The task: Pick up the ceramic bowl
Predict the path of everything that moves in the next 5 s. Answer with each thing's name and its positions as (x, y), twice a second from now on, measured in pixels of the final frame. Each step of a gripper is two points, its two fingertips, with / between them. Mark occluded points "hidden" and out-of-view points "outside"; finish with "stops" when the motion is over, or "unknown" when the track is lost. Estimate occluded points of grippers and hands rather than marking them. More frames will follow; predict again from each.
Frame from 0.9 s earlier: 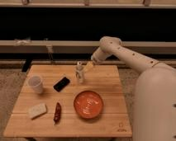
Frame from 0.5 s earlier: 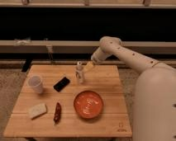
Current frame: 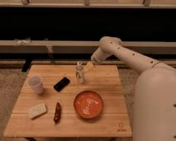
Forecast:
robot's right gripper: (83, 72)/(93, 63) (83, 72)/(93, 63) (83, 72)/(93, 63) (83, 72)/(93, 63) (89, 77)/(99, 67) (89, 88)/(101, 77) (90, 98)/(102, 87) (90, 103)/(102, 93) (90, 105)/(102, 95) (92, 105)/(100, 98) (98, 98)/(100, 97)

